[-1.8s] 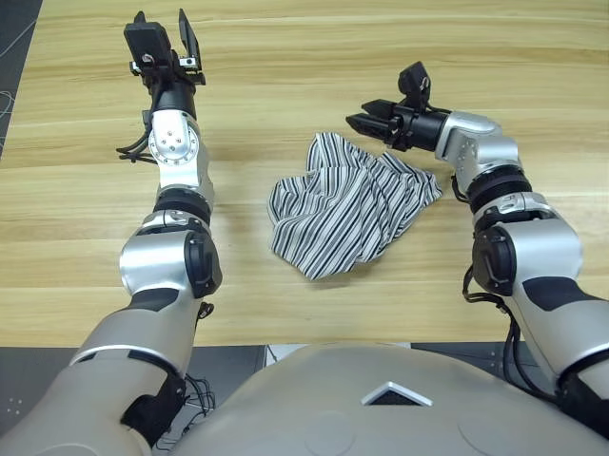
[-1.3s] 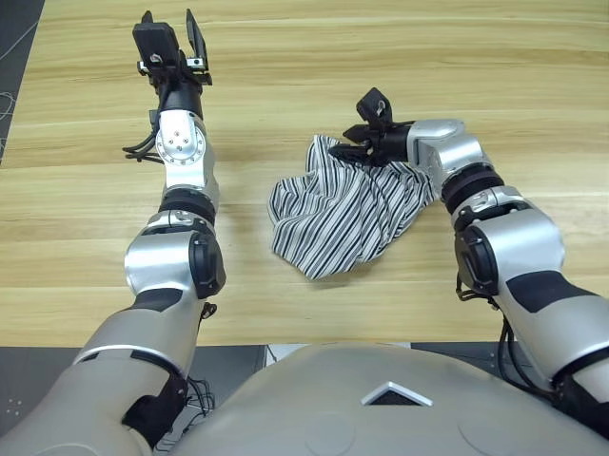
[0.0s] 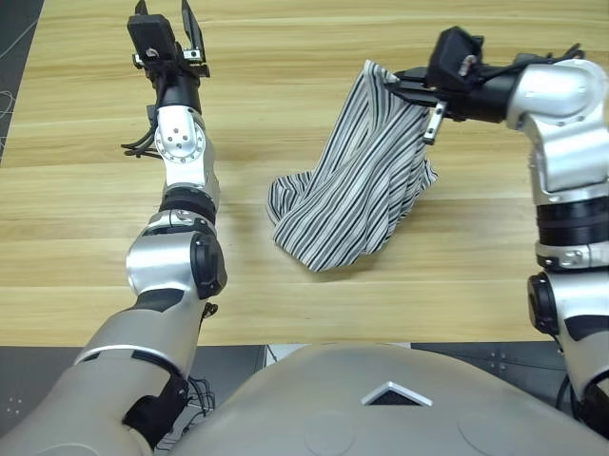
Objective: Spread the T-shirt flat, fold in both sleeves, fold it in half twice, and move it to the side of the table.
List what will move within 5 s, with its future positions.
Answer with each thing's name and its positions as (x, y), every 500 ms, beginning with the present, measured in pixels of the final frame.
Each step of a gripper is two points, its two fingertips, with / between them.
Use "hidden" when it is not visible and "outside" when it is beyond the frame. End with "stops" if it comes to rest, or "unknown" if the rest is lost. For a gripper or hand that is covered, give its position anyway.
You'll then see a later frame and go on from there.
black and white striped T-shirt: (358, 182) (387, 182) (417, 182) (433, 177) (396, 149) (366, 126) stops
left gripper: (143, 0)/(184, 0) (161, 56)/(185, 65) (179, 112)/(187, 130) (210, 160)/(203, 185) (287, 178)/(275, 201) (346, 188)/(331, 212) (334, 171)/(320, 198) (305, 169)/(297, 197) (300, 172)/(293, 201) stops
right gripper: (384, 85)/(392, 75) (422, 91)/(428, 82) (461, 96)/(464, 89) (473, 98)/(475, 93) (382, 87)/(386, 81) (320, 81)/(326, 73) (376, 95)/(383, 75) (432, 240)/(431, 218) (418, 245)/(414, 223) (411, 211)/(411, 188) (405, 198)/(405, 183)

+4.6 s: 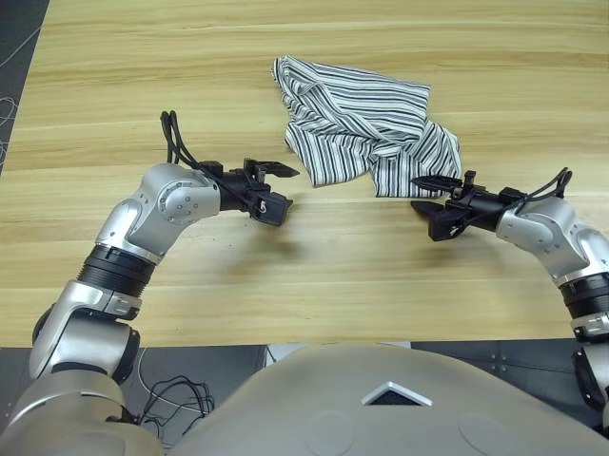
black and white striped T-shirt: (364, 128) (364, 128) (364, 129) (364, 129) (364, 129) (364, 129) (364, 129) (364, 128) (364, 127) (348, 139) (335, 99)
right gripper: (410, 203)/(411, 180) (404, 197)/(404, 183) (400, 196)/(399, 189) (386, 183)/(385, 177) (381, 184)/(382, 168) (408, 229)/(409, 199) (397, 204)/(396, 180) (394, 188)/(394, 170) (396, 181)/(394, 173) (369, 176)/(371, 167) outside

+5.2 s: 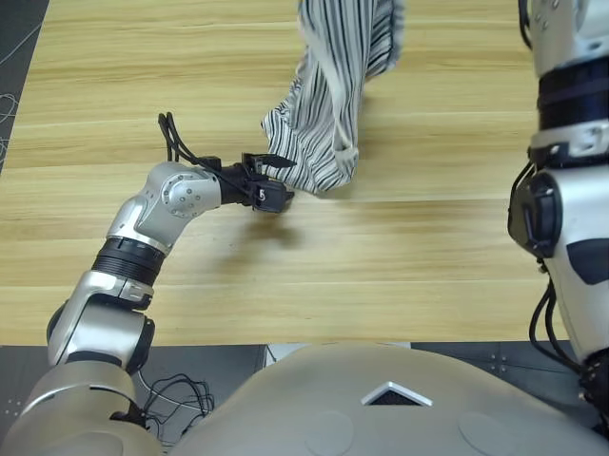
black and white striped T-shirt: (331, 81) (349, 50) (356, 52) (356, 73) (351, 143) (325, 175) (314, 183) (308, 186) (310, 187) (311, 207) (302, 220)
left gripper: (296, 163)/(294, 194) (337, 151)/(342, 184) (333, 86)/(337, 122) (327, 135)/(321, 162) (278, 197)/(270, 219) (248, 213)/(237, 237) (225, 194)/(214, 224) (255, 193)/(241, 224) (283, 214)/(267, 242) (281, 230)/(266, 259) (294, 254)/(276, 285)
right gripper: outside outside outside outside outside (440, 147)/(444, 139) (425, 141)/(430, 127) (367, 128)/(371, 111) (344, 121)/(346, 106) (356, 120)/(353, 108) (349, 95)/(350, 81)

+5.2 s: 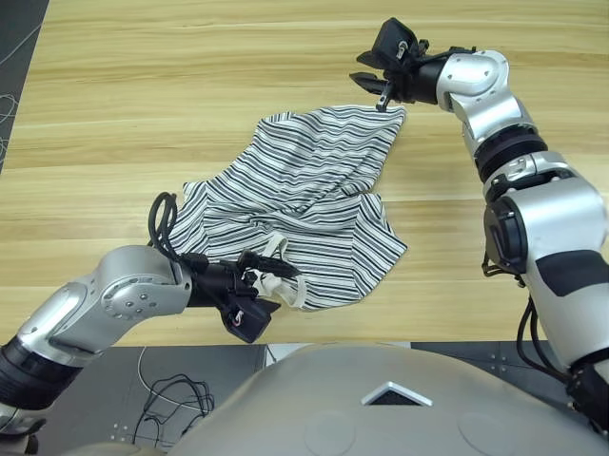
black and white striped T-shirt: (294, 217) (294, 217) (292, 211) (297, 199) (301, 196) (303, 199) stops
left gripper: (301, 273)/(281, 305) (275, 161)/(274, 204) (246, 94)/(257, 139) (196, 90)/(216, 131) (163, 68)/(187, 113) (142, 32)/(174, 86) (147, 124)/(175, 166) (159, 221)/(178, 249) (170, 217)/(188, 241) (179, 229)/(188, 242) (182, 236)/(187, 239)
right gripper: (349, 76)/(356, 59) (352, 187)/(353, 171) (361, 256)/(359, 242) (391, 243)/(389, 230) (411, 242)/(407, 228) (420, 245)/(416, 230) (419, 232)/(417, 216) (415, 226)/(414, 210) (410, 231)/(408, 215) stops

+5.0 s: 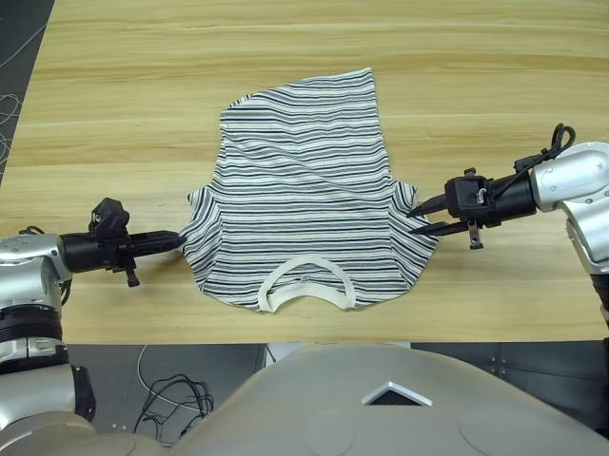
left gripper: (182, 236)/(187, 239) (203, 224)/(208, 229) (225, 211)/(229, 218) (254, 216)/(257, 223) (253, 189)/(254, 202) (217, 157)/(219, 174) (211, 151)/(213, 169) (213, 152)/(217, 170) (216, 153)/(220, 170) (218, 154)/(221, 171) (225, 158)/(229, 175)
right gripper: (408, 232)/(406, 216) (403, 235)/(401, 219) (398, 238)/(396, 222) (394, 241)/(391, 225) (414, 212)/(414, 195) (432, 229)/(435, 212) (429, 228)/(434, 214) (423, 219)/(427, 209) (403, 216)/(408, 208) (365, 222)/(369, 213) (363, 213)/(365, 202)

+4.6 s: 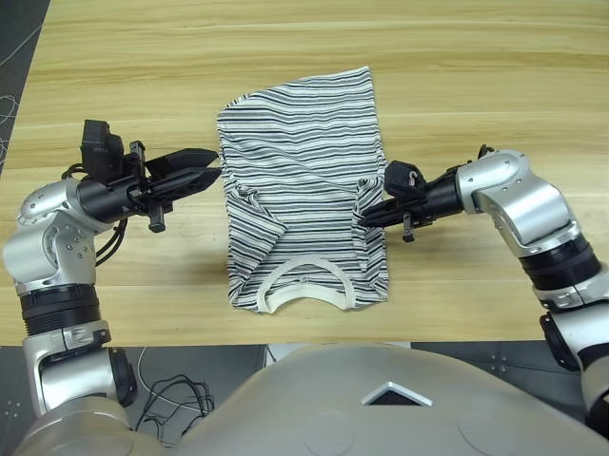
black and white striped T-shirt: (304, 192) (304, 192) (304, 192) (304, 193) (304, 194) (304, 194) (304, 193) (304, 192) (303, 186) (301, 172) (301, 171)
left gripper: (218, 154)/(222, 171) (226, 159)/(230, 176) (209, 207)/(214, 239) (224, 252)/(222, 283) (242, 269)/(235, 301) (253, 277)/(245, 299) (248, 272)/(242, 286) (238, 253)/(233, 267) (225, 214)/(224, 226) (216, 137)/(220, 149) (212, 122)/(220, 134)
right gripper: (358, 223)/(362, 214) (364, 210)/(365, 199) (422, 241)/(420, 215) (401, 270)/(392, 246) (384, 289)/(372, 269) (378, 294)/(368, 283) (381, 271)/(375, 264) (387, 233)/(384, 223) (385, 182)/(386, 171) (360, 117)/(366, 107) (356, 108)/(362, 97)

